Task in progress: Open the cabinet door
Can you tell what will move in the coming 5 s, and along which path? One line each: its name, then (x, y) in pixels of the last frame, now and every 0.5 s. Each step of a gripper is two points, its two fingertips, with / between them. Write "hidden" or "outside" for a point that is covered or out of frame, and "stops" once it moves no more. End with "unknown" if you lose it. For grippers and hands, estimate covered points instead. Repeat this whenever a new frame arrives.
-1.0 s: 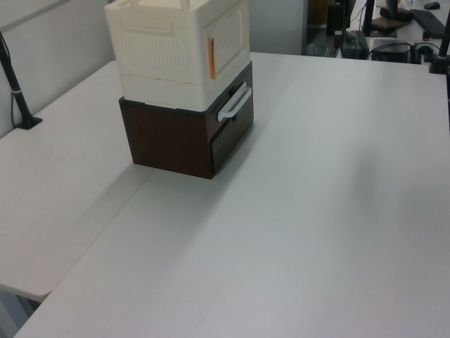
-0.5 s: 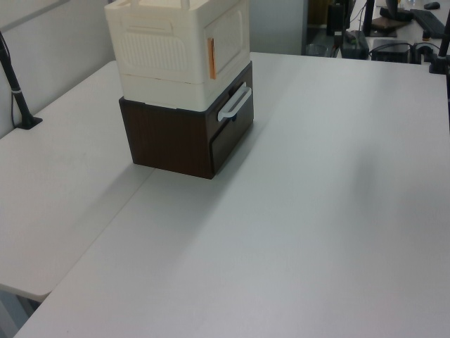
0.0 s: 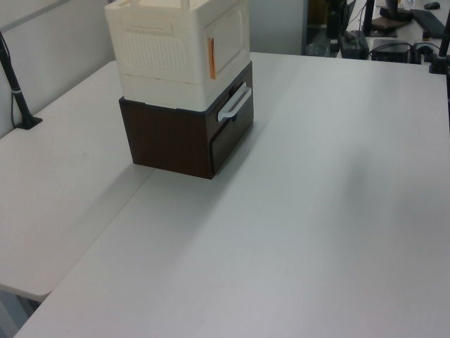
cream cabinet door with orange handle: (226, 42) (226, 42) (226, 42) (226, 42) (226, 42) (226, 42) (226, 42) (226, 43) (239, 42) (250, 42) (255, 41)
gripper: (340, 36)/(335, 51) (313, 52)/(308, 69) (282, 43)/(271, 59) (255, 36)/(240, 49) (233, 40)/(216, 52) (223, 44)/(210, 56) (216, 54)/(210, 59) (215, 58)/(213, 60) (247, 62)/(240, 69) (285, 30)/(269, 44) (248, 9)/(231, 19)

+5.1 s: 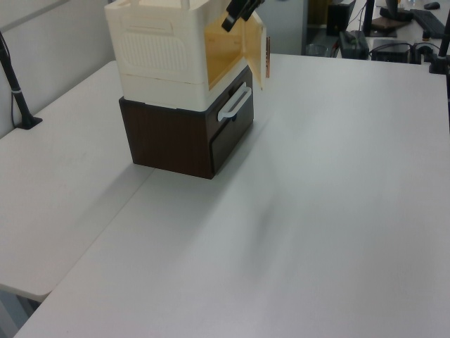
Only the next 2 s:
cream cabinet door with orange handle: (255, 41) (267, 39) (290, 27) stops
gripper: (242, 18)/(226, 28) (260, 28)/(244, 41) (289, 34)/(279, 50) (311, 46)/(301, 63) (330, 46)/(319, 61)

